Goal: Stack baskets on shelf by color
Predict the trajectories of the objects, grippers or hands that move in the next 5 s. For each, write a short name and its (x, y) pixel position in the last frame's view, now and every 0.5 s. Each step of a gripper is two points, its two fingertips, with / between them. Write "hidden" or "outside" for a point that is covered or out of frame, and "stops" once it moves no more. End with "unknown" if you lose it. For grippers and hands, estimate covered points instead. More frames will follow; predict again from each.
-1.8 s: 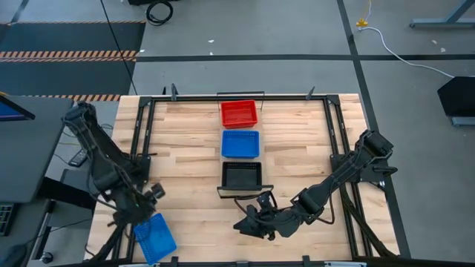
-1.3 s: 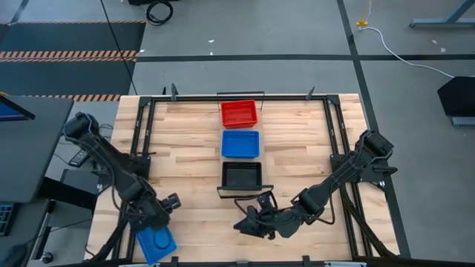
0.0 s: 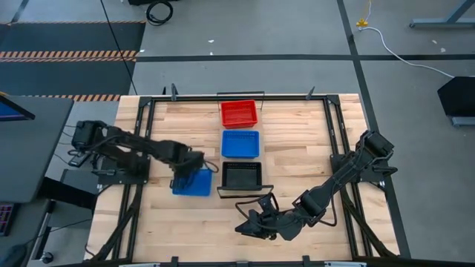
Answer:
blue plastic basket: (192, 182) (190, 178) (190, 177) (190, 177) (190, 177) (189, 174) (203, 150) (225, 132) (232, 133) (235, 135) (236, 130)
robot's left gripper: (187, 172)/(186, 173) (188, 164)/(187, 169) (186, 171)/(184, 178) (186, 188)/(183, 197) (190, 189)/(188, 197) (184, 188)/(184, 189) (194, 163)/(194, 164) (220, 147)/(220, 148) (226, 148)/(226, 148) (230, 150)/(230, 150) (234, 148)/(234, 148)
robot's right gripper: (235, 230)/(241, 233) (235, 230)/(241, 232) (239, 235)/(244, 236) (240, 232)/(245, 233) (240, 234)/(246, 234) (241, 234)/(247, 235) (241, 238)/(245, 237) (237, 214)/(240, 212) (264, 154)/(268, 147) (288, 126)/(293, 117) (294, 143)/(296, 132)

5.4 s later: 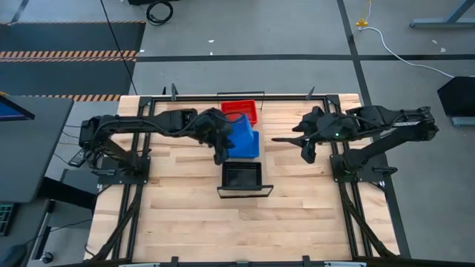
blue plastic basket: (235, 133) (235, 132) (238, 132) (241, 136) (241, 140) stops
robot's left gripper: (234, 146)/(234, 147) (235, 136)/(235, 137) (234, 145)/(234, 145) (239, 148)/(239, 148) (239, 148)/(239, 148) (238, 150)/(238, 151) (239, 149)/(239, 152) (239, 150)/(239, 150) (239, 149)/(239, 151) (239, 148)/(240, 152) (245, 143)/(245, 147)

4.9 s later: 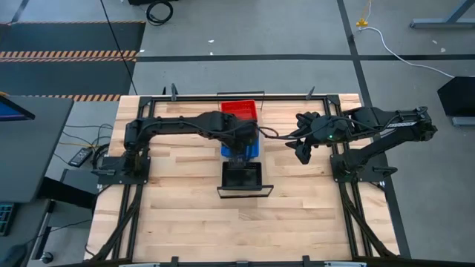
robot's left gripper: (242, 146)/(242, 149) (230, 132)/(231, 135) (218, 128)/(218, 129) (209, 145)/(209, 146) (212, 147)/(212, 148) (218, 146)/(218, 146) (222, 146)/(222, 146) (221, 146)/(221, 146) (214, 146)/(214, 147) (212, 128)/(213, 129) (215, 120)/(215, 120)
robot's right gripper: (286, 145)/(290, 136) (285, 143)/(291, 136) (289, 155)/(296, 148) (277, 149)/(283, 142) (262, 150)/(266, 143) (260, 147)/(264, 141) (260, 145)/(264, 139) (260, 143)/(264, 137) (264, 145)/(268, 139) (265, 124)/(271, 119) (262, 112)/(268, 109)

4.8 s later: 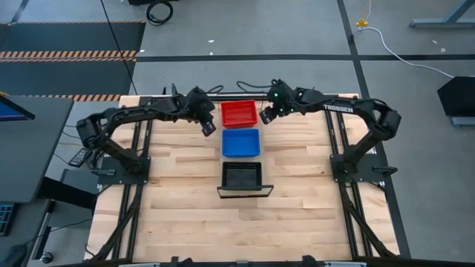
robot's left gripper: (213, 118)/(213, 118) (216, 122)/(217, 122) (220, 120)/(220, 120) (222, 121)/(222, 121) (224, 121)/(224, 122) (224, 121)/(224, 122) (219, 120)/(220, 121) (207, 137)/(208, 138) (205, 140)/(205, 140) (181, 122)/(181, 122) (178, 129)/(178, 129)
robot's right gripper: (265, 114)/(271, 110) (260, 115)/(266, 112) (257, 114)/(263, 112) (256, 117)/(262, 115) (257, 117)/(263, 115) (258, 119)/(264, 116) (264, 114)/(270, 111) (283, 141)/(289, 138) (294, 141)/(297, 136) (309, 125)/(309, 124) (309, 130)/(309, 130)

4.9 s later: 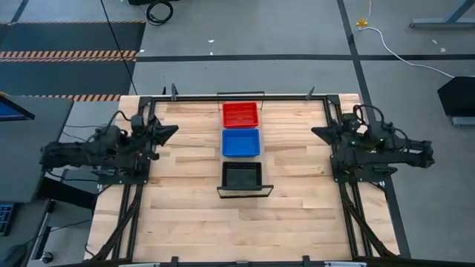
robot's left gripper: (179, 126)/(179, 126) (178, 133)/(178, 133) (179, 134)/(179, 134) (182, 138)/(182, 138) (185, 148)/(185, 148) (186, 154)/(186, 155) stops
robot's right gripper: (310, 129)/(310, 129) (304, 133)/(304, 133) (298, 142)/(298, 142) stops

